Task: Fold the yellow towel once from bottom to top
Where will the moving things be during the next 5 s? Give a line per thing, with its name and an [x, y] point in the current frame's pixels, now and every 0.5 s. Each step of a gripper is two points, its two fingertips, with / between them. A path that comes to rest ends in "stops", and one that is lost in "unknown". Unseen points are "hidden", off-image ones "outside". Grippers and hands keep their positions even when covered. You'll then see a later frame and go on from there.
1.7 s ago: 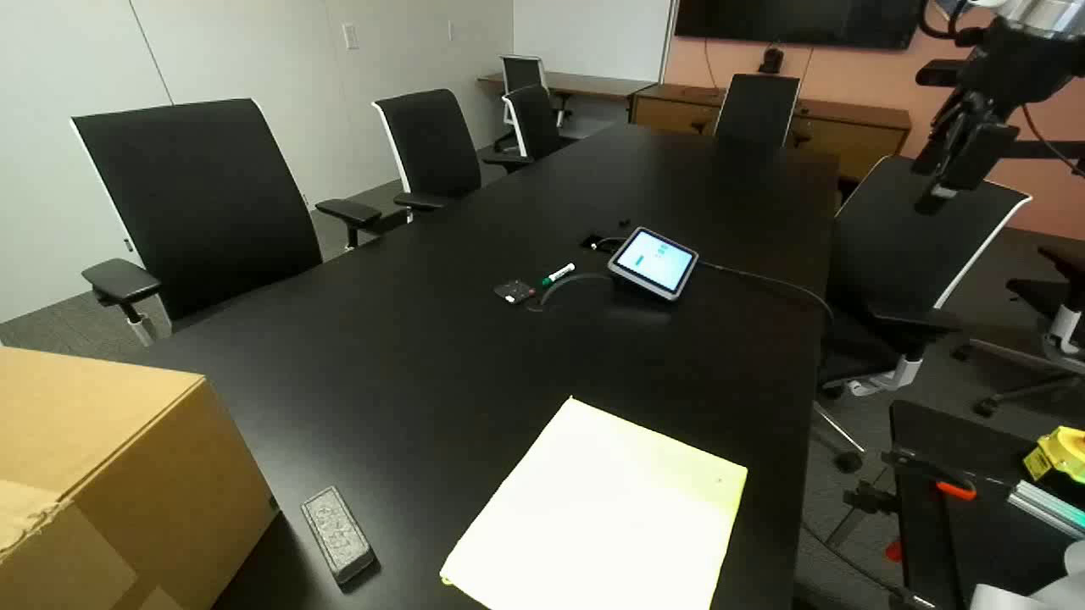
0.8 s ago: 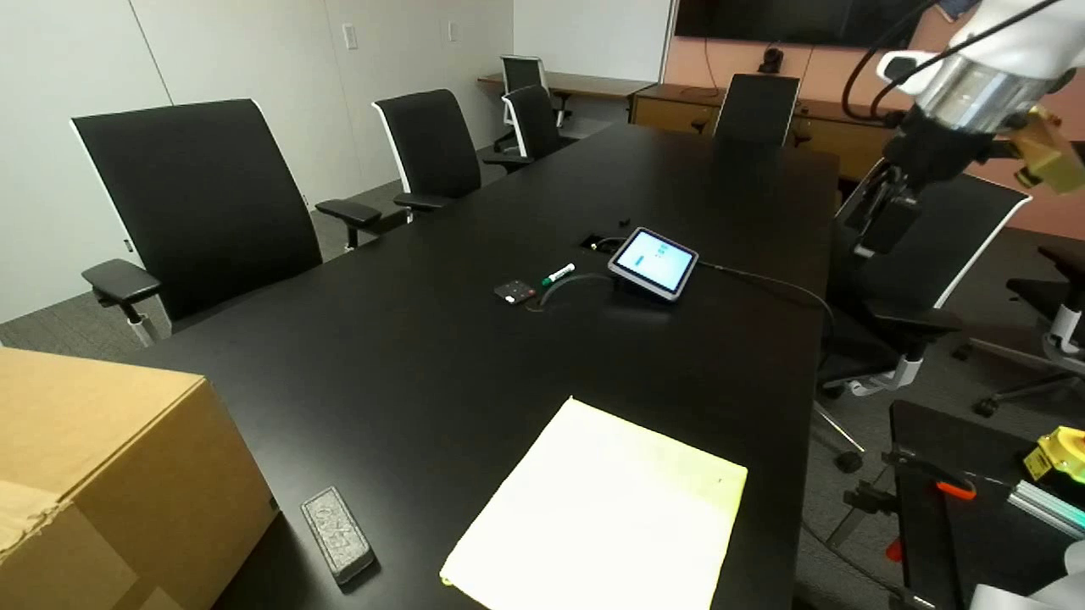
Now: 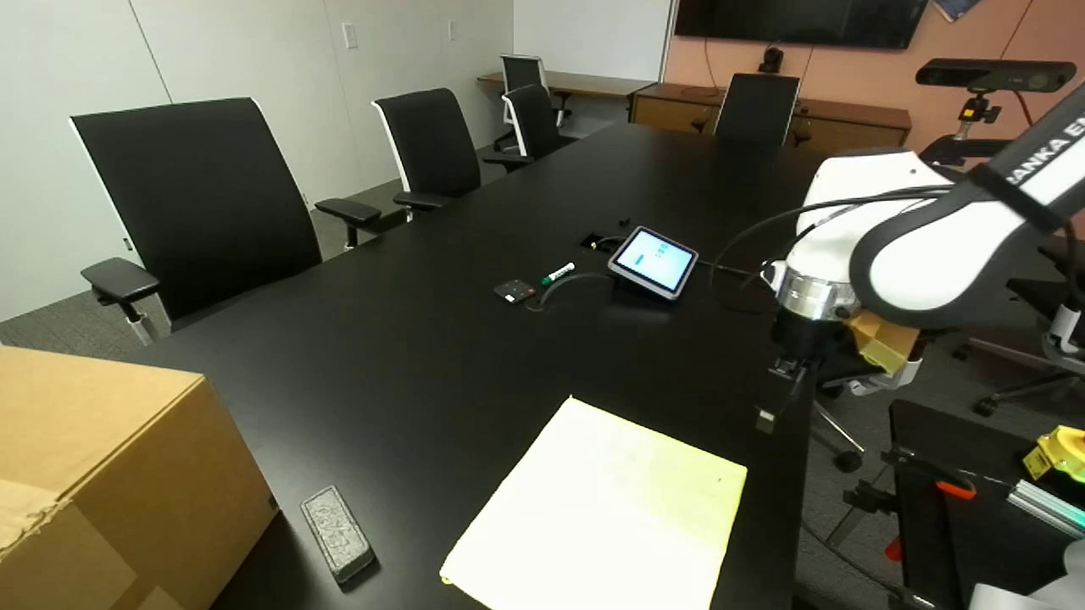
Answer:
gripper: [787, 398]/[766, 427] [744, 439]/[717, 462] [748, 455]/[725, 481] [743, 459]/[726, 490] [743, 463]/[728, 496] [734, 454]/[718, 487] [733, 455]/[717, 489] [731, 463]/[720, 495] [726, 478]/[723, 489] [733, 477]/[732, 482] [734, 457]/[733, 462]

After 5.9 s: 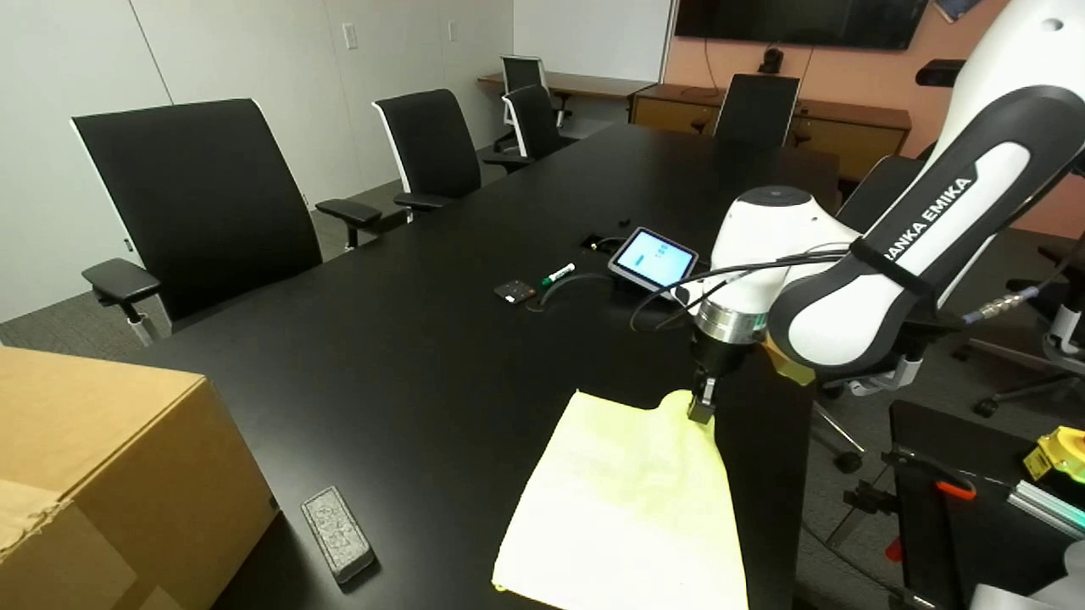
gripper: [694, 413]/[693, 418] [647, 384]/[646, 389] [617, 397]/[616, 402] [600, 382]/[590, 406] [607, 371]/[589, 414] [655, 422]/[645, 473] [674, 464]/[677, 526] [673, 499]/[702, 568] [689, 518]/[743, 576] [693, 540]/[761, 579] [703, 581]/[776, 596]

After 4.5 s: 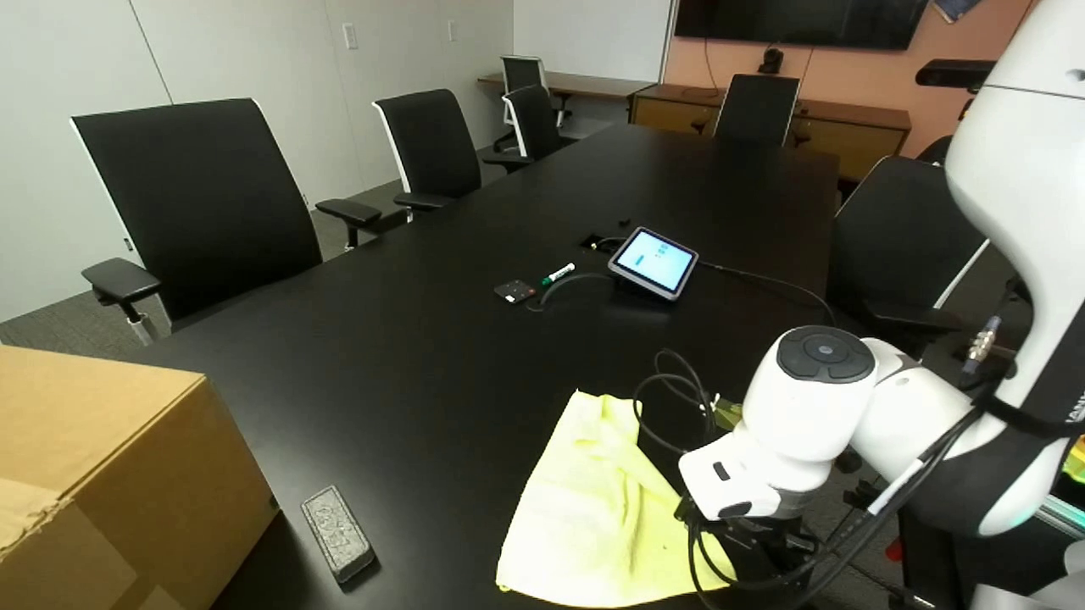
yellow towel: [607, 515] [607, 515] [607, 515] [607, 515] [607, 515] [606, 515] [604, 515] [601, 514] [597, 510] [584, 500] [576, 501]
gripper: [693, 543]/[762, 581] [703, 582]/[775, 595] [682, 560]/[747, 558] [675, 541]/[737, 537] [673, 539]/[734, 537] [673, 546]/[734, 546] [668, 543]/[709, 547] [673, 540]/[677, 541] [663, 526]/[666, 527] [638, 489]/[640, 490] [603, 479]/[606, 480]

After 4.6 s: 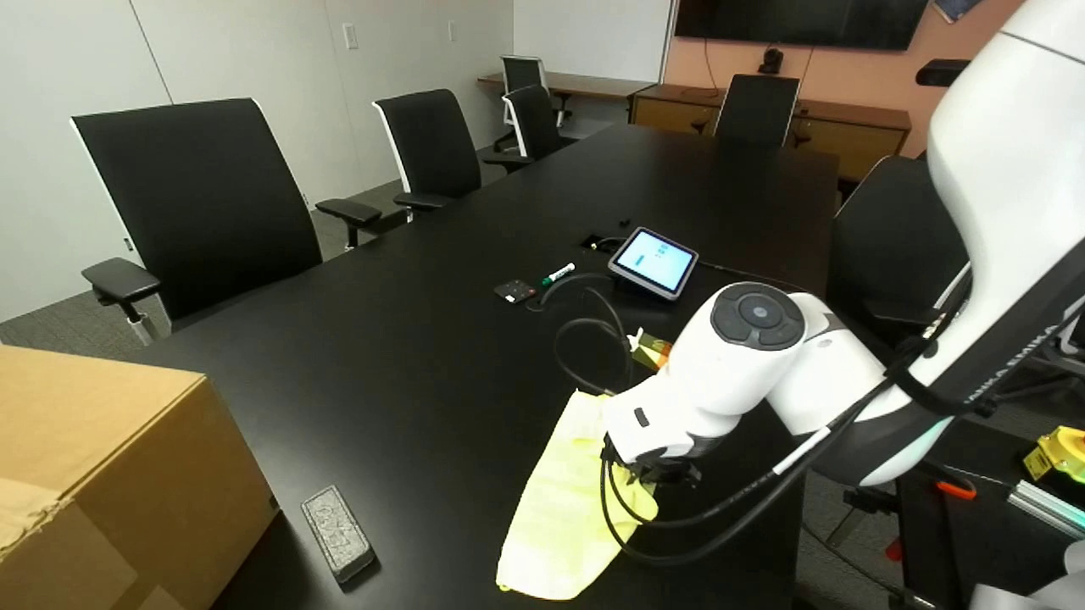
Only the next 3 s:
gripper: [631, 481]/[633, 482] [597, 485]/[599, 486] [553, 510]/[555, 512] [514, 493]/[533, 505] [496, 447]/[540, 489] [585, 337]/[616, 388] [699, 268]/[720, 322]

